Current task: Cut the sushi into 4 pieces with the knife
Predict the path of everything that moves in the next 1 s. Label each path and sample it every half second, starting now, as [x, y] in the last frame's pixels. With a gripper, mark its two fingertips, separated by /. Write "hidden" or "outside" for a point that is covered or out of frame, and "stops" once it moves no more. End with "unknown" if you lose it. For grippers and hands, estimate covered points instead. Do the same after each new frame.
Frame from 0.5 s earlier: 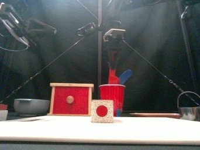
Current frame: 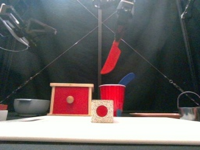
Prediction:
red plastic knife: [113, 53] [112, 41] [112, 43]
left gripper: [56, 31]/[56, 34] [57, 28]/[57, 31] [67, 28]/[71, 42]
right gripper: [115, 40]/[118, 41] [121, 30]/[123, 33] [127, 35]/[129, 37]

